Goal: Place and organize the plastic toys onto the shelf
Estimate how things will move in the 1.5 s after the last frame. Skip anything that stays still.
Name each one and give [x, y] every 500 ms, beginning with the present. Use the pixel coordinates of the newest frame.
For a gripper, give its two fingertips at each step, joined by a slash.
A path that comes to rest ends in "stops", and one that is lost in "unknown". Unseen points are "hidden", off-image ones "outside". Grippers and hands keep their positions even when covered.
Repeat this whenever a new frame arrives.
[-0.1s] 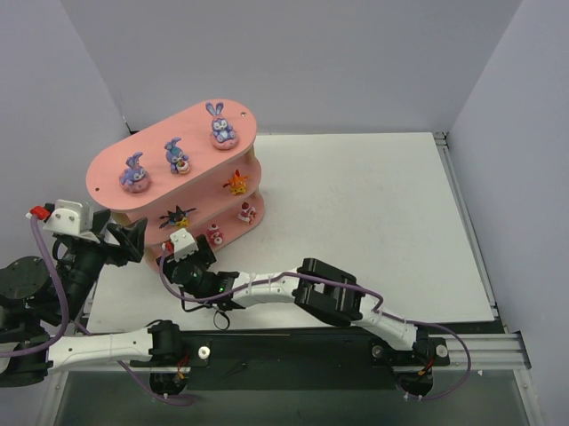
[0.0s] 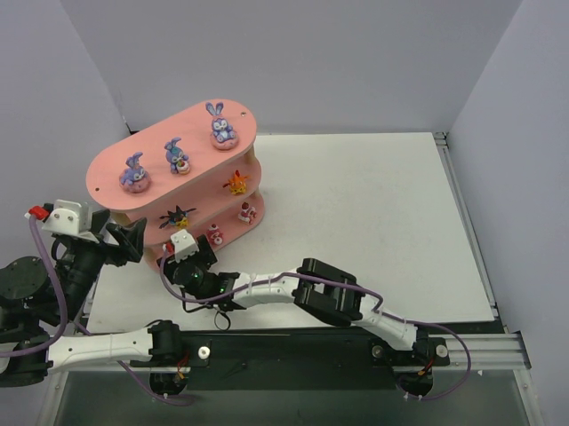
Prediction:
robot's left gripper: [108, 209]/[146, 216] [95, 208]/[131, 214] [98, 211]/[133, 217] [103, 230]/[135, 235]
robot's right gripper: [169, 261]/[192, 248] [172, 267]/[200, 249] [250, 254]/[284, 242] [300, 244]/[336, 236]

